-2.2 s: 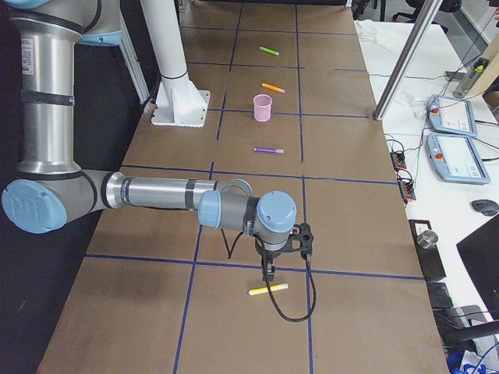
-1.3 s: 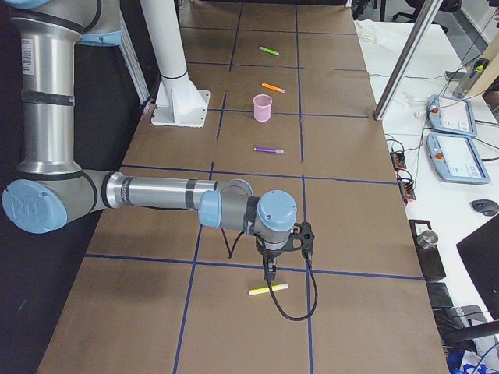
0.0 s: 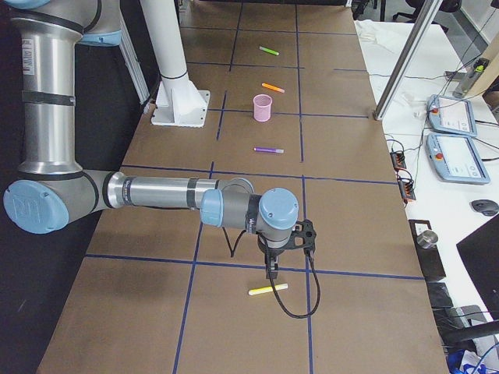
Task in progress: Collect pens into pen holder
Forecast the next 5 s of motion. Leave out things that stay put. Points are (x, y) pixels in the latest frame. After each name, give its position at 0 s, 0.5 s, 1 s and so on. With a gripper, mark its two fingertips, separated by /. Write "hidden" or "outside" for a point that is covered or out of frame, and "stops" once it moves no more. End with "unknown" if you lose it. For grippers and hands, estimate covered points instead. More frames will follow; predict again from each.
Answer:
robot's left gripper: outside/(281, 5) (285, 21)/(280, 27) (281, 34)/(277, 40) (280, 45)/(276, 53) (279, 48)/(276, 55) (277, 47)/(273, 54) (275, 48)/(272, 55) (274, 50)/(270, 56) (273, 51)/(270, 56) (272, 53)/(271, 54) (274, 46)/(273, 47)
robot's right gripper: (269, 242)/(270, 271) (275, 236)/(278, 265) (283, 230)/(286, 259) stops

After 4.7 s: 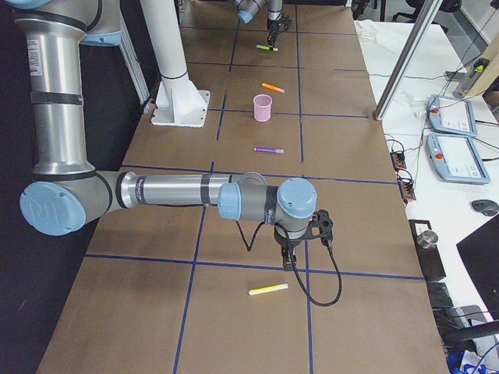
green pen: (267, 48) (278, 46) (278, 53) (272, 66) (272, 72) (274, 79) (279, 84) (278, 89) (272, 93) (268, 96) (266, 99)
robot's left gripper: (271, 50)/(270, 51) (281, 46)/(280, 47) (286, 55)/(285, 55) (278, 65)/(276, 65) (271, 74)/(268, 74) (283, 78)/(281, 78) (288, 84)/(286, 84) (282, 88)/(280, 88) (276, 92)/(274, 91) (272, 93)/(270, 93) (273, 93)/(269, 93)
robot's right gripper: (283, 235)/(286, 264) (285, 230)/(289, 258) (285, 225)/(290, 253) (284, 226)/(289, 253) (283, 228)/(287, 255) stops

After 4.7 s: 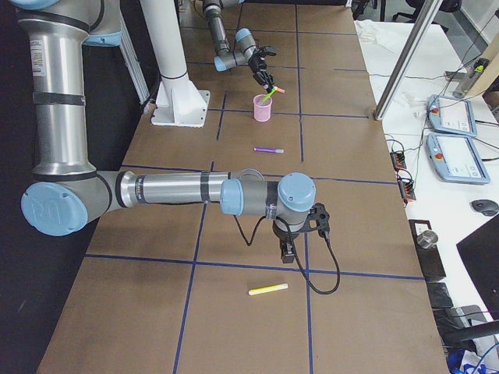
green pen: (267, 97) (266, 101) (264, 105) stops
yellow pen: (268, 289) (268, 289) (268, 289) (268, 289) (268, 289) (268, 289) (268, 289) (268, 289) (269, 288) (274, 282) (279, 275)
robot's left gripper: (272, 94)/(269, 94) (274, 92)/(267, 92) (287, 82)/(277, 83) (298, 70)/(291, 73) stops
robot's right gripper: (280, 229)/(284, 256) (281, 227)/(285, 255) (281, 229)/(285, 257) (281, 245)/(287, 273) (274, 272)/(282, 299) (278, 271)/(285, 296) (278, 270)/(286, 295) (275, 273)/(283, 298) (275, 274)/(281, 296) (276, 284)/(277, 288) (279, 279)/(281, 283)

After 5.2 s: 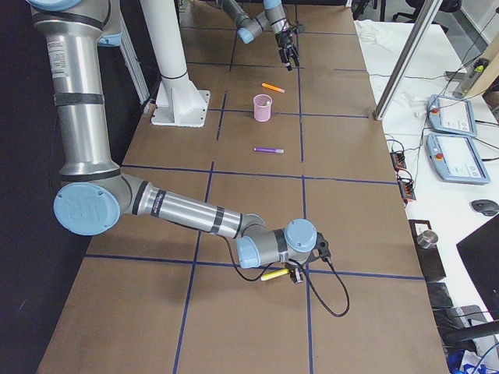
yellow pen: (281, 273) (303, 223) (306, 177) (299, 134) (292, 90) (282, 83) (275, 85) (269, 91) (265, 99) (264, 103) (264, 104)
robot's left gripper: (296, 68)/(290, 72) (294, 71)/(288, 76) (288, 74)/(283, 81) (286, 76)/(280, 83) (285, 77)/(279, 83) (284, 78)/(278, 84) (283, 79)/(277, 85) (283, 79)/(277, 86) (283, 79)/(277, 86) (282, 80)/(277, 86) (282, 83)/(276, 90)
robot's right gripper: (288, 267)/(290, 272) (313, 222)/(314, 226) (324, 165)/(326, 169) (319, 110)/(320, 114) (297, 84)/(299, 87) (286, 76)/(288, 79) (276, 78)/(277, 80) (271, 85)/(273, 88) (267, 88)/(270, 94) (263, 76)/(271, 90) (269, 75)/(277, 90)

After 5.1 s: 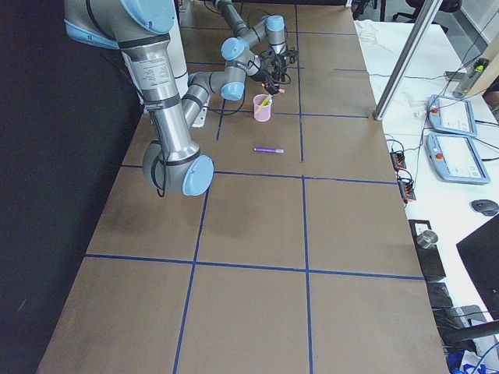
orange pen: (273, 88) (273, 88) (273, 88) (273, 88) (273, 88) (273, 87) (273, 86) (274, 85) (277, 79) (282, 70) (285, 65)
robot's left gripper: (282, 83)/(276, 90) (280, 84)/(275, 91) (279, 86)/(275, 93) (280, 87)/(276, 95) (279, 88)/(275, 95) (279, 89)/(276, 95) (278, 90)/(276, 94) (278, 91)/(277, 92) (282, 78)/(281, 79) (287, 65)/(286, 66) (290, 64)/(289, 64)
robot's right gripper: (270, 77)/(277, 92) (277, 89)/(282, 105) (280, 93)/(283, 110) (280, 94)/(283, 110) (281, 94)/(283, 110) (280, 93)/(283, 110) (281, 93)/(283, 109) (280, 93)/(283, 109) (279, 95)/(281, 112) (277, 102)/(279, 118) (277, 105)/(278, 121)

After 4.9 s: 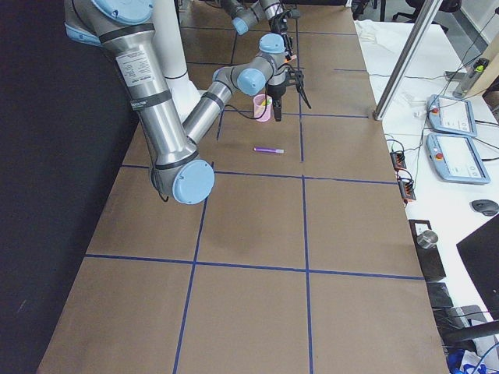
orange pen: (286, 62) (280, 73) (275, 83) (269, 93) (267, 96) (265, 100) (263, 106) hidden hidden hidden hidden
robot's left gripper: (290, 62)/(288, 63) (283, 75)/(281, 75) (274, 80)/(272, 80) (277, 89)/(275, 88) (274, 91)/(272, 91) (276, 90)/(268, 88) (283, 81)/(272, 78) (295, 61)/(288, 59) (300, 34)/(296, 34) (299, 29)/(295, 30) (296, 28)/(291, 31)
robot's right gripper: (277, 104)/(278, 120) (277, 107)/(278, 123) (276, 108)/(276, 124) (276, 109)/(276, 124) (276, 109)/(276, 125) (276, 109)/(276, 125) (276, 113)/(277, 128) (279, 120)/(279, 135) (280, 130)/(279, 144) (278, 139)/(278, 153) (278, 144)/(277, 157)

